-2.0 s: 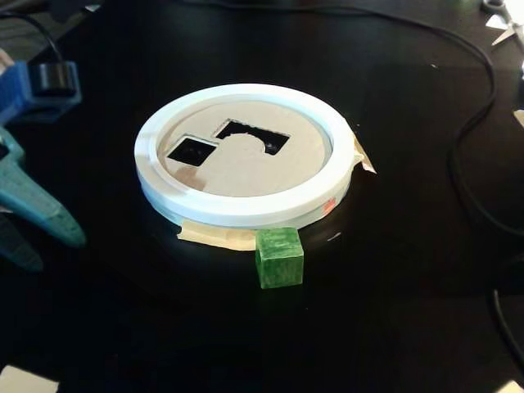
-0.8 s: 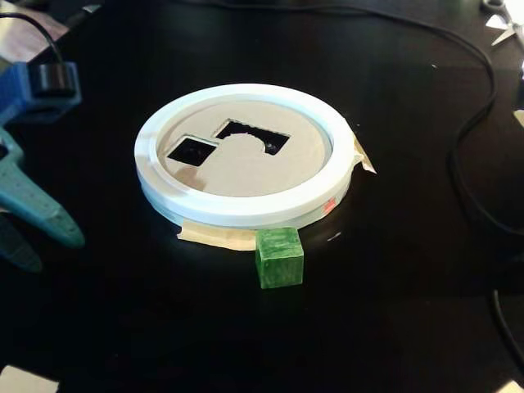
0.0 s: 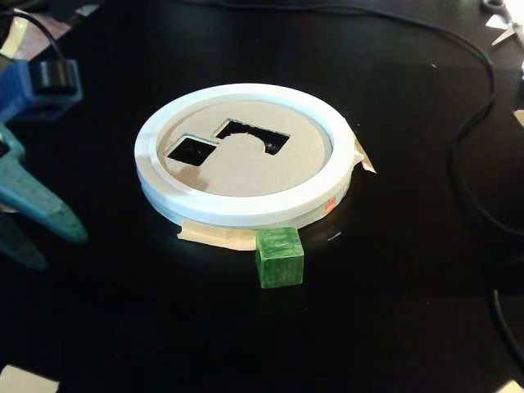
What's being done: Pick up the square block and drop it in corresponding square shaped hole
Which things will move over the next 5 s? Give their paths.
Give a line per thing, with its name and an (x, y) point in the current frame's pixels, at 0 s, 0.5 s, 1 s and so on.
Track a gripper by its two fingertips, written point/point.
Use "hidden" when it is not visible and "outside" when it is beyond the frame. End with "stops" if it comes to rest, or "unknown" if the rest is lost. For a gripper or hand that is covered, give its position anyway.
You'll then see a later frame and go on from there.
green cube block: (279, 258) (279, 258) (279, 258) (279, 258) (279, 258) (279, 258) (255, 216) (231, 175) (204, 142) (173, 122) (185, 119)
gripper: (59, 277)/(94, 257) (86, 159)/(104, 107) (166, 125)/(218, 73) (256, 223)/(330, 196) (243, 264)/(314, 255) (244, 267)/(297, 260) (244, 267)/(273, 263) (228, 222)/(259, 218) (200, 111)/(230, 107) (166, 94)/(192, 97) (182, 124)/(207, 125)

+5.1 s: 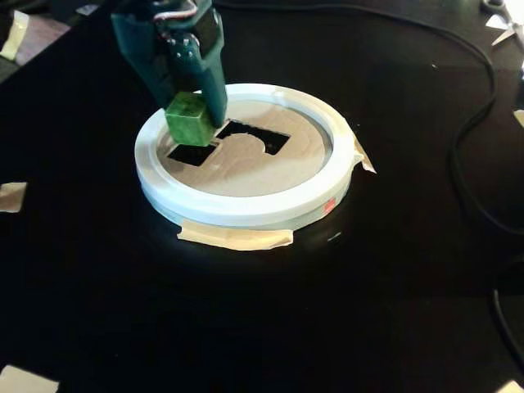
green cube block: (190, 120) (188, 124) (184, 132) (189, 138) (189, 138) (189, 139) (189, 139) (189, 139) (192, 141) stops
gripper: (183, 124)/(208, 125) (185, 126)/(209, 127) (175, 138)/(211, 140) (173, 136)/(231, 140) (161, 142)/(219, 149) (161, 91)/(222, 87) (189, 123)/(251, 120) (188, 123)/(249, 121) (189, 145)/(248, 142) (195, 143)/(252, 141) (191, 163)/(247, 166)

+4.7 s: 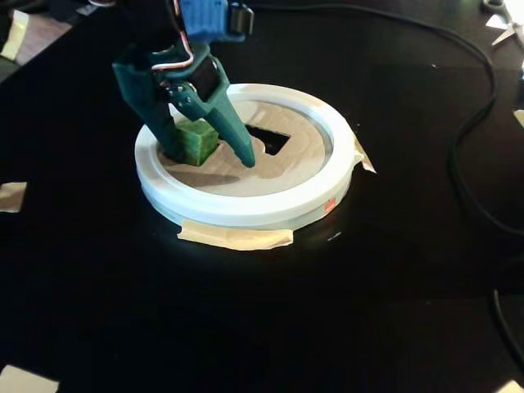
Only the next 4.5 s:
gripper: (191, 160)/(247, 162) (191, 157)/(248, 159) (171, 112)/(231, 106) (186, 135)/(246, 129) (187, 158)/(245, 158) (189, 166)/(248, 165) (163, 147)/(228, 145) (78, 188)/(130, 169) (63, 275)/(96, 253) (64, 281)/(100, 261)

